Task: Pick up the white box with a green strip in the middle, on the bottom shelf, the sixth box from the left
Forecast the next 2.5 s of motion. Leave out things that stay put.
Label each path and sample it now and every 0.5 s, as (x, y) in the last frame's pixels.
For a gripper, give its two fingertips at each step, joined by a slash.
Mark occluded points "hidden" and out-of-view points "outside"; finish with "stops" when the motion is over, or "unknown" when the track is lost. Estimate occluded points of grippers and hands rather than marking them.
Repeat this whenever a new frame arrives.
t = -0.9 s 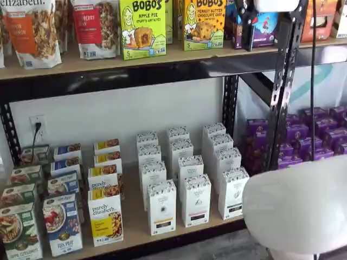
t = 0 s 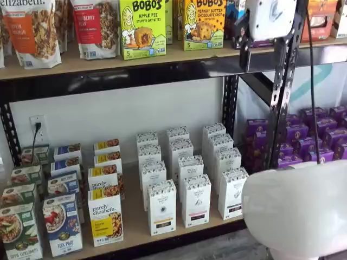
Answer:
gripper: (245, 68)/(276, 62) (236, 99)/(265, 94) (223, 134)/(249, 129) (215, 159)/(240, 153) (209, 177)/(231, 171) (213, 186)/(234, 180)

